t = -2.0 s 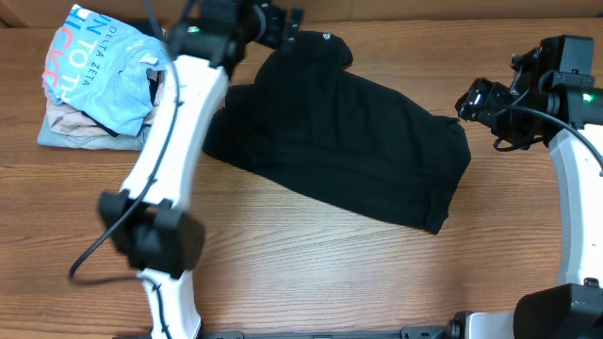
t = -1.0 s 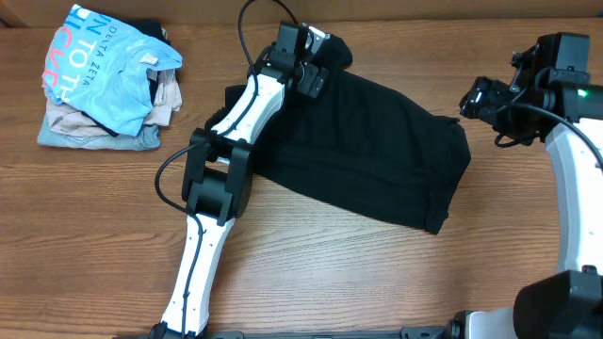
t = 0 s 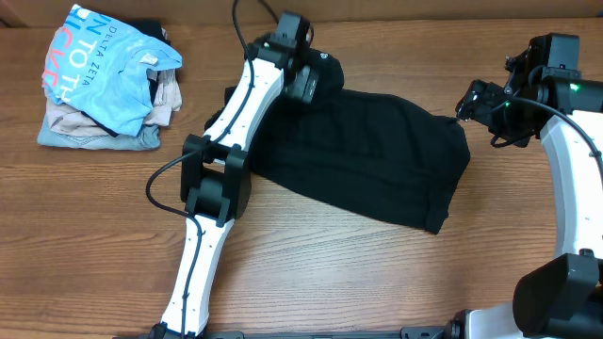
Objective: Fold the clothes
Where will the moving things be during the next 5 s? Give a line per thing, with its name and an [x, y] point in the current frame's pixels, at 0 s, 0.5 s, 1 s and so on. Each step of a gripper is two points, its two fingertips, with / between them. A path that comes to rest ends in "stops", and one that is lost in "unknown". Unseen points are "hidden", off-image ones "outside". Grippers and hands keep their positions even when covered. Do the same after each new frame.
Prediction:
black t-shirt: [343, 141] [343, 142] [343, 142] [343, 142] [341, 141] [338, 139] [338, 139] [338, 138] [336, 140] [331, 147] [327, 150]
robot's left gripper: [268, 71]/[306, 84] [318, 43]/[355, 58] [327, 67]/[357, 80] [320, 69]/[335, 75] [315, 59]/[316, 60] [296, 53]/[298, 54] [297, 57]/[297, 57] [296, 55]/[297, 55] [282, 52]/[282, 52] [268, 83]/[271, 84] [252, 97]/[262, 102]
robot's right gripper: [456, 111]/[494, 128] [456, 111]/[494, 128] [455, 112]/[494, 129] [455, 112]/[494, 129] [456, 110]/[494, 126] [446, 108]/[480, 122] [429, 106]/[453, 113] [435, 112]/[442, 114] [453, 119]/[453, 119] [452, 149]/[452, 149] [435, 160]/[462, 172]

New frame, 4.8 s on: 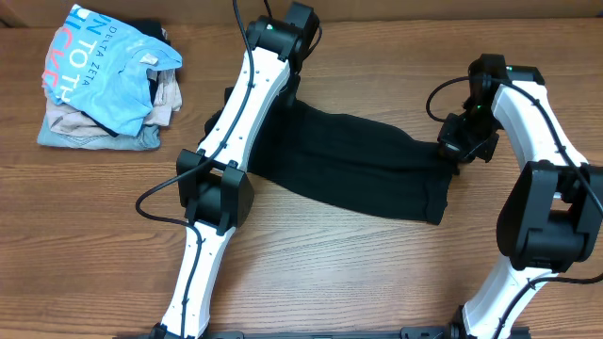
robot's left gripper: [256, 93]/[265, 97] [245, 69]/[280, 82] [266, 69]/[298, 82] [258, 74]/[278, 82] [260, 80]/[275, 86] [248, 96]/[248, 96] [206, 114]/[209, 114] [193, 93]/[225, 95] [184, 57]/[227, 69] [193, 92]/[231, 101] [212, 112]/[244, 119]
robot's right gripper: [449, 160]/[451, 161] [431, 156]/[464, 170] [430, 152]/[464, 167] [430, 152]/[464, 167] [430, 150]/[464, 165] [430, 150]/[464, 165] [430, 147]/[464, 162] [420, 145]/[453, 160] [413, 147]/[446, 162] stops

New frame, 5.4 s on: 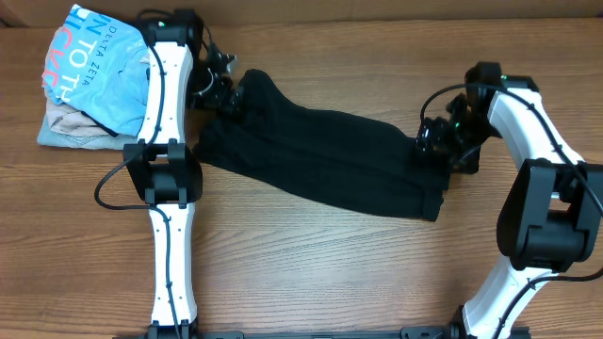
black t-shirt: [318, 150] [318, 150] [346, 153] [355, 153] [338, 149] [333, 149] [333, 149] [332, 149] [332, 148] [315, 147] [294, 143]
robot's left gripper: [210, 107]/[244, 114] [190, 60]/[232, 67] [180, 45]/[226, 52] [180, 45]/[226, 52] [180, 45]/[226, 52] [186, 50]/[230, 57] [235, 98]/[269, 109] [242, 117]/[272, 127] [251, 123]/[261, 126] [243, 130]/[244, 131] [239, 100]/[240, 100]
robot's right gripper: [413, 153]/[447, 169] [418, 179]/[446, 192] [445, 179]/[446, 180] [478, 165]/[479, 166] [365, 142]/[380, 145] [358, 130]/[400, 143] [378, 127]/[420, 141] [380, 128]/[422, 140] [382, 128]/[424, 140] [388, 130]/[418, 139] [398, 139]/[408, 142]

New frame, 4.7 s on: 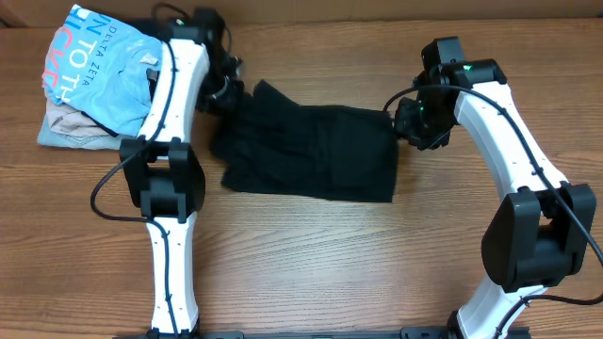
black t-shirt: [304, 147] [303, 145] [323, 148] [337, 150] [345, 153] [344, 157] [344, 157] [344, 157] [346, 155] [349, 152] [351, 154]
robot's left gripper: [230, 116]/[231, 116] [267, 105]/[267, 105] [319, 114]/[319, 114] [363, 116]/[363, 116] [369, 106]/[410, 129] [279, 67]/[323, 72] [247, 64]/[291, 65] stops
robot's right gripper: [393, 138]/[409, 142] [414, 141]/[422, 143] [445, 126]/[453, 129] [445, 123]/[453, 127] [453, 121]/[464, 126] [398, 125]/[420, 131] [350, 172]/[374, 177] [356, 177]/[380, 182] [370, 175]/[370, 175] [394, 131]/[395, 131] [404, 161]/[404, 161]

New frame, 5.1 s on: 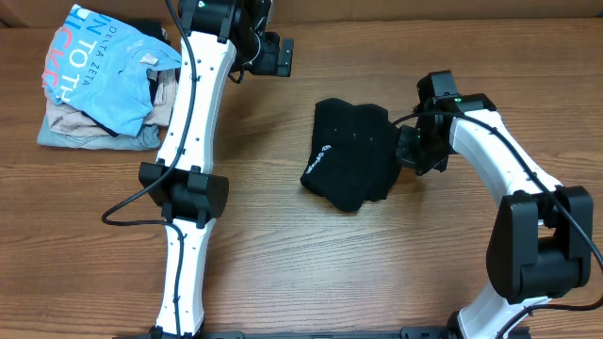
black t-shirt: [351, 154] [351, 156] [351, 156] [349, 150] [331, 133] [326, 129] [326, 129] [324, 124] [305, 91] [179, 33] [52, 33]
robot's left gripper: [245, 65]/[289, 68] [259, 81]/[301, 90] [312, 153]/[344, 178] [293, 154]/[324, 179] [235, 108]/[271, 128] [326, 120]/[347, 155] [333, 124]/[349, 160] [335, 134]/[336, 136] [298, 80]/[300, 83] [162, 9]/[166, 11] [37, 6]/[42, 7]
robot's right gripper: [404, 163]/[405, 163] [399, 108]/[439, 121] [427, 99]/[468, 117] [426, 98]/[469, 117] [426, 96]/[469, 114] [426, 95]/[469, 114] [426, 97]/[470, 115] [426, 99]/[470, 116] stops

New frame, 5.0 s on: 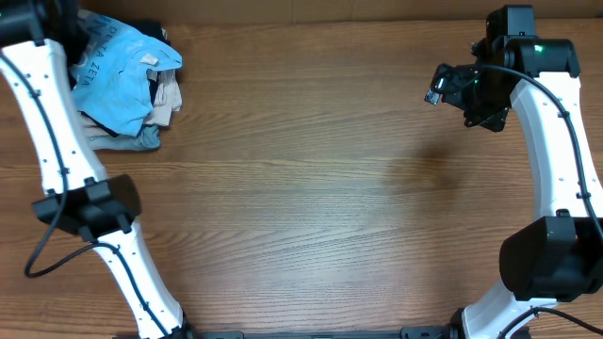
black t-shirt: [52, 33] [72, 47] [74, 63] [75, 75] stops
robot's left gripper: [37, 6]/[42, 7] [58, 40]/[62, 40] [98, 62]/[145, 71] [131, 23]/[182, 24] [196, 15]/[242, 10] stops
robot's right gripper: [426, 102]/[470, 120] [426, 103]/[470, 120] [426, 102]/[470, 120] [450, 63]/[502, 78] [476, 48]/[539, 64] [479, 51]/[544, 64] [487, 62]/[556, 70] [470, 111]/[535, 110] [443, 170]/[499, 164] [430, 189]/[481, 184] [431, 192]/[480, 190]

